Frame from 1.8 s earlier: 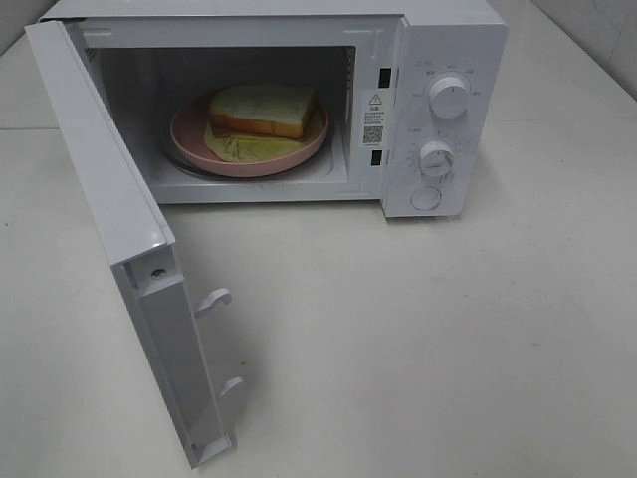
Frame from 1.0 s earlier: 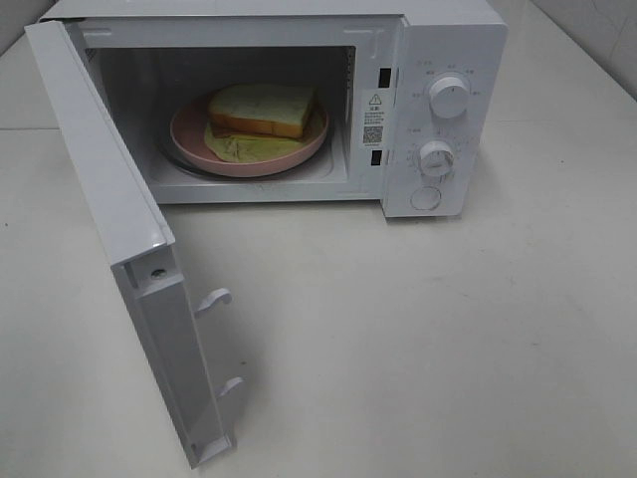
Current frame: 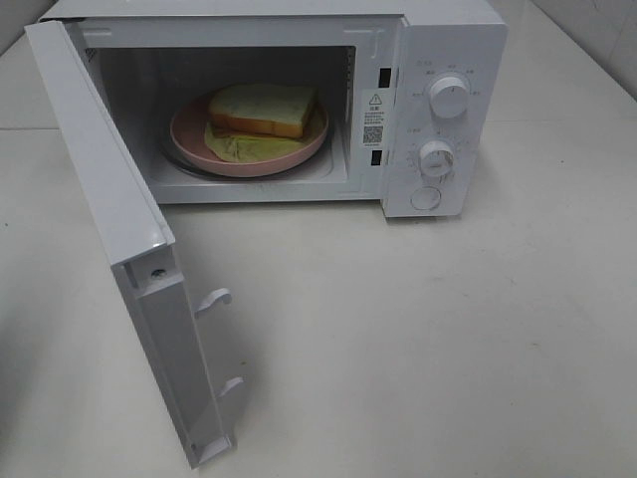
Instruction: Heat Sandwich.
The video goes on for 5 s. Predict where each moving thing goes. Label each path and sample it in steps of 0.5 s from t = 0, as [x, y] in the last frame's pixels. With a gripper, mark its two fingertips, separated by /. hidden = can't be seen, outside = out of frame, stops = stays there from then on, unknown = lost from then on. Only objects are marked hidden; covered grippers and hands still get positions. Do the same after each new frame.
white microwave door: [129, 229] [129, 229] [129, 229] [136, 222] [169, 189] [202, 155] [228, 128] [228, 127] [229, 121] stops
left gripper: outside outside outside [83, 154]/[88, 165] [168, 137]/[172, 147] [253, 119]/[257, 129] [332, 102]/[336, 111] [359, 85]/[363, 92] [381, 83]/[386, 90] [382, 80]/[387, 86] [382, 77]/[387, 83]

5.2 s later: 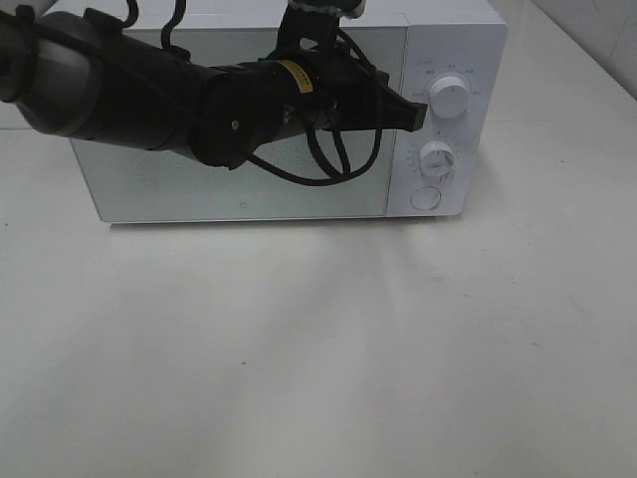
left gripper: [382, 76]/[387, 82] [361, 125]/[366, 132] [340, 227]/[336, 238] [232, 256]/[224, 267] outside outside outside outside outside outside outside

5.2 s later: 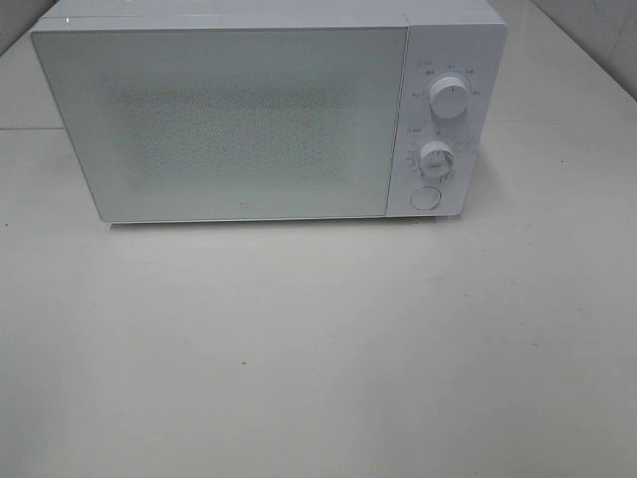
right gripper: outside outside outside outside outside outside [587, 99]/[592, 88] [530, 133]/[536, 122] [477, 160]/[484, 151] [451, 185]/[461, 178] [437, 176]/[459, 173]

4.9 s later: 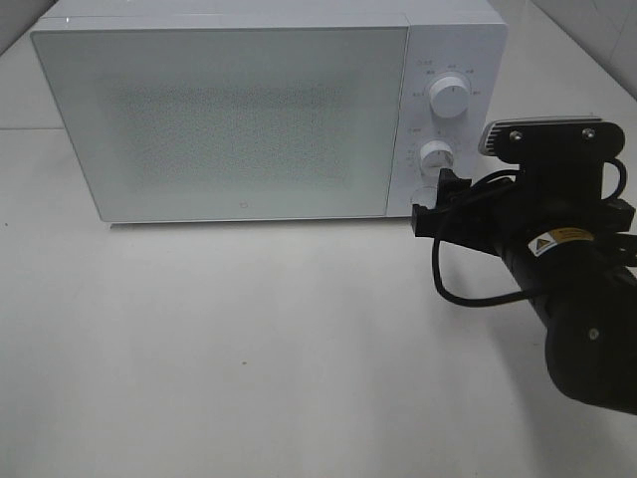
right gripper: [442, 178]/[458, 175] [415, 166]/[463, 164] [404, 158]/[464, 158] [395, 161]/[464, 161] [395, 161]/[464, 161] [398, 159]/[464, 159] [407, 145]/[461, 146] [420, 148]/[451, 148] [426, 157]/[446, 157] [427, 155]/[445, 160] [428, 153]/[444, 163]

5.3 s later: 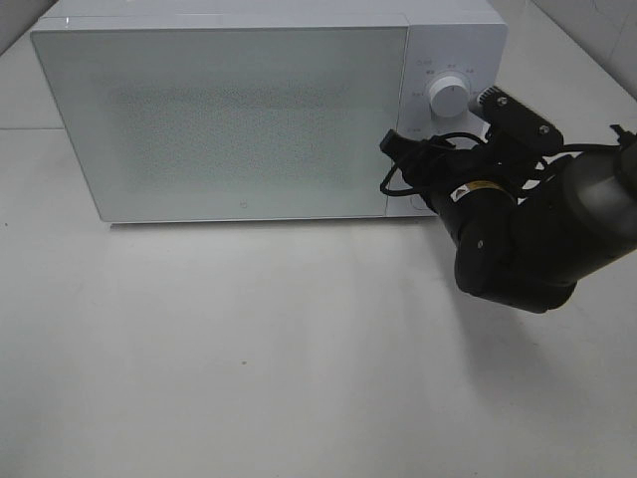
right gripper: [429, 152]/[444, 164] [435, 149]/[437, 168] [439, 148]/[434, 168] [439, 148]/[434, 168] [439, 147]/[434, 168] [440, 128]/[429, 197] [433, 122]/[425, 204] [419, 143]/[422, 201] [395, 199]/[408, 209] [418, 276]/[419, 265] [528, 344]/[531, 335]

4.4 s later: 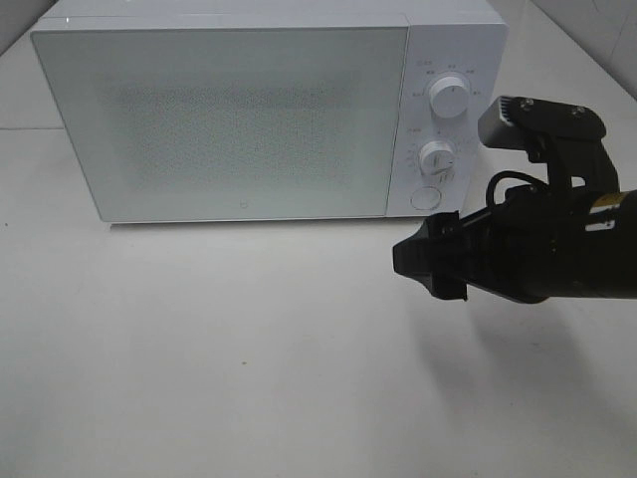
right gripper: [396, 263]/[397, 251] [506, 330]/[509, 321] [616, 397]/[620, 390] outside outside outside outside outside [585, 140]/[588, 125] [535, 154]/[538, 141] [483, 182]/[488, 170]

